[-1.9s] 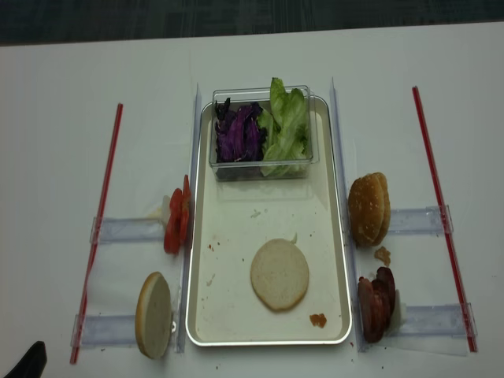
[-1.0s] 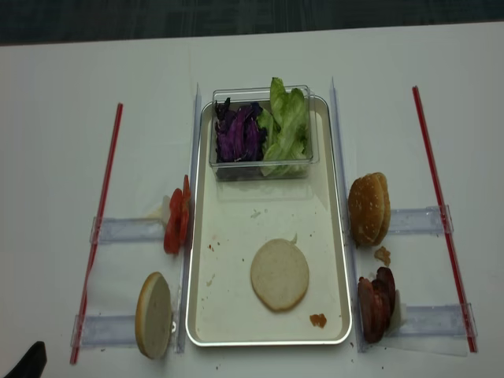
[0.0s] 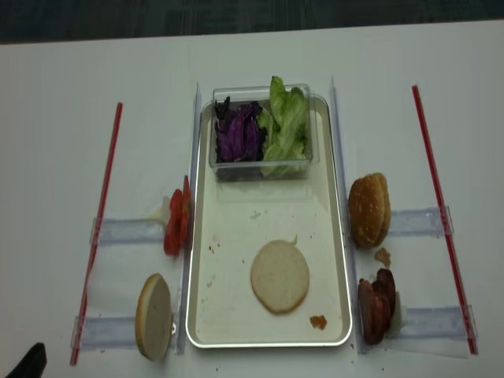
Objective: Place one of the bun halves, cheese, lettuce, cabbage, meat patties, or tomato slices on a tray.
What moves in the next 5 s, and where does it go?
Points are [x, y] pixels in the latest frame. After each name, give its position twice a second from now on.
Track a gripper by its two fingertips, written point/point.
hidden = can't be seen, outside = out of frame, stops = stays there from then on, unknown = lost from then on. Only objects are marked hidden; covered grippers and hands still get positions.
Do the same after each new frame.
right gripper: outside outside outside outside [480, 267]/[502, 264] [465, 211]/[502, 208] [448, 159]/[490, 157] [433, 126]/[473, 124] [422, 101]/[458, 99] [415, 81]/[449, 81] [385, 86]/[420, 83]

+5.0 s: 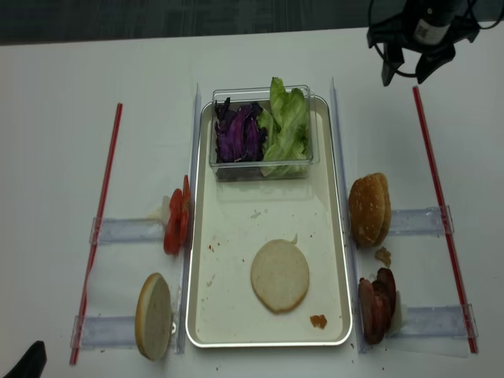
long green lettuce leaf: [289, 131] [289, 131] [289, 131] [289, 131] [289, 131] [289, 131] [288, 132] [287, 131] [286, 129] [285, 128] [299, 163]
right gripper: [385, 86]/[420, 83] [333, 106]/[367, 101] [308, 117]/[341, 114] [292, 122]/[322, 119] [281, 124]/[309, 120] [283, 128]/[303, 125] [288, 132]/[297, 131] [290, 130]/[295, 130] [289, 125]/[294, 124] [289, 121]/[294, 120] [303, 161]/[308, 159]

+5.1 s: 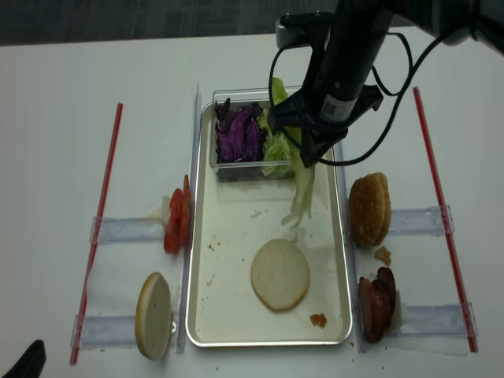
long green lettuce leaf: [301, 169] [290, 210] [280, 252] [277, 279] [280, 274] [280, 276] [279, 277] [277, 277] stops
right gripper: [306, 167]/[310, 165] [295, 207]/[299, 206] [284, 248]/[289, 246] [280, 275]/[284, 274] [282, 269]/[287, 267] [283, 271]/[289, 269] [276, 279]/[298, 266] [274, 287]/[305, 267] [269, 278]/[302, 259] [262, 234]/[296, 215] [265, 188]/[300, 172]

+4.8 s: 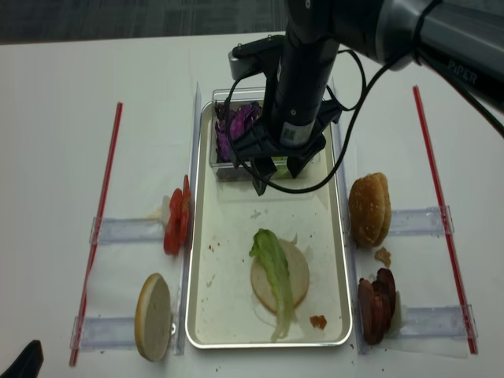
right gripper: [260, 195]/[295, 178] [277, 171]/[311, 160] [317, 139]/[353, 129] [372, 114]/[409, 110] [413, 100]/[451, 100] [428, 105]/[466, 106] [439, 127]/[480, 126] [461, 184]/[502, 182] [475, 243]/[502, 240] [488, 295]/[502, 291] outside

